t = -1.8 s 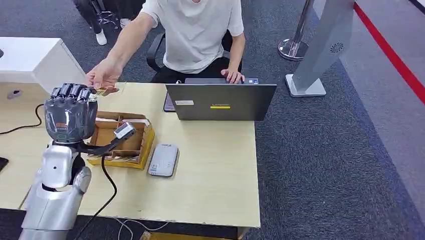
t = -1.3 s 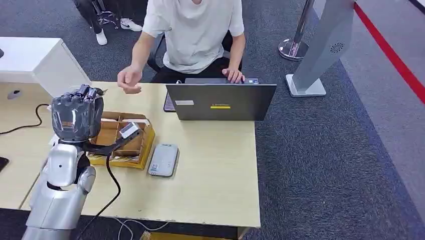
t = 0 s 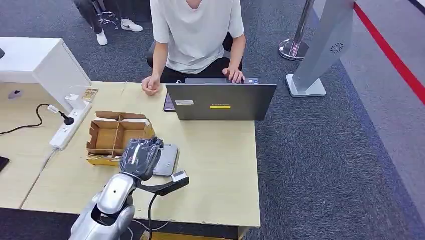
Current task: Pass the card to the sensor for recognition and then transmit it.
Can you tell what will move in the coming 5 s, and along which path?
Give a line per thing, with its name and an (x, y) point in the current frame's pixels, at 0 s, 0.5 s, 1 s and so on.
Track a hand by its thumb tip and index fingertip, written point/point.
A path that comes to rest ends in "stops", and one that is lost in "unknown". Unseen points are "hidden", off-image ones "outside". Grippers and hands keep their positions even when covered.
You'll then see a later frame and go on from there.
gold card: hidden hidden (161, 157) (152, 150) (135, 132) (119, 95) (116, 90) (117, 91) (124, 100) (130, 109) (144, 95)
robot hand: (161, 147)/(157, 140) (163, 155)/(160, 147) (163, 160)/(161, 152) (154, 153)/(151, 145) (137, 135)/(133, 126) (119, 98)/(116, 87) (113, 93)/(110, 74) (115, 103)/(113, 77) (129, 136)/(129, 105) (143, 169)/(145, 133) (126, 172)/(127, 136)
human hand on the left: (150, 88)/(145, 89) (151, 88)/(145, 89) (152, 88)/(146, 90) (152, 88)/(146, 90) (152, 88)/(146, 90) (147, 88)/(142, 89) (124, 86)/(119, 86) (113, 88)/(108, 90) (123, 97)/(116, 107) (133, 106)/(124, 123) (141, 92)/(135, 94)

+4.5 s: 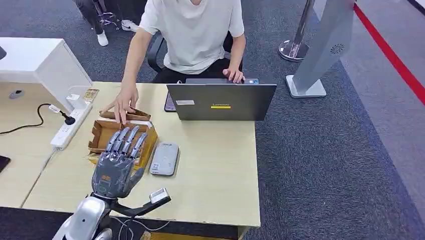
gold card: (130, 109) (144, 95) (145, 101) (146, 101) (146, 101) (146, 100) (145, 102) (144, 104) stops
gold card: hidden (126, 160) (126, 160) (126, 160) (126, 160) (126, 160) (126, 160) (126, 160) (126, 160) (125, 160) (122, 147)
robot hand: (143, 169)/(145, 133) (126, 172)/(127, 136) (126, 170)/(128, 135) (124, 164)/(125, 129) (118, 163)/(118, 128) (119, 165)/(119, 130) (120, 167)/(120, 133) (121, 168)/(122, 139) (121, 165)/(121, 145) (121, 161)/(119, 152) (117, 147)/(114, 139)
human hand on the left: (133, 106)/(124, 123) (141, 92)/(135, 94) (141, 96)/(135, 98) (141, 96)/(136, 98) (141, 96)/(136, 99) (141, 96)/(137, 99) (140, 97)/(135, 100) (140, 100)/(134, 103) (142, 101)/(136, 106) (143, 102)/(138, 108) (133, 97)/(134, 108)
human hand on the right: (224, 72)/(230, 80) (224, 71)/(230, 80) (223, 71)/(229, 80) (220, 73)/(228, 82) (220, 73)/(227, 82) (221, 73)/(229, 82) (219, 72)/(227, 77) (199, 66)/(202, 69) (196, 65)/(197, 68) (196, 65)/(197, 69) (196, 74)/(195, 80)

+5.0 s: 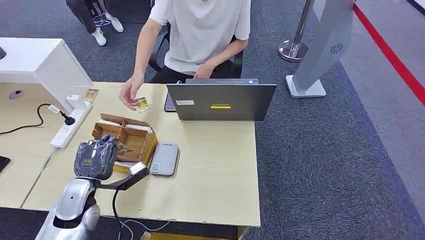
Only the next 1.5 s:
gold card: (122, 147) (94, 94) (110, 99) (126, 104)
robot hand: (117, 147)/(114, 139) (88, 95)/(85, 85) (93, 101)/(88, 76) (97, 107)/(91, 67)
human hand on the left: (133, 97)/(134, 108) (97, 84)/(101, 108) (114, 93)/(110, 109) (130, 102)/(120, 109)

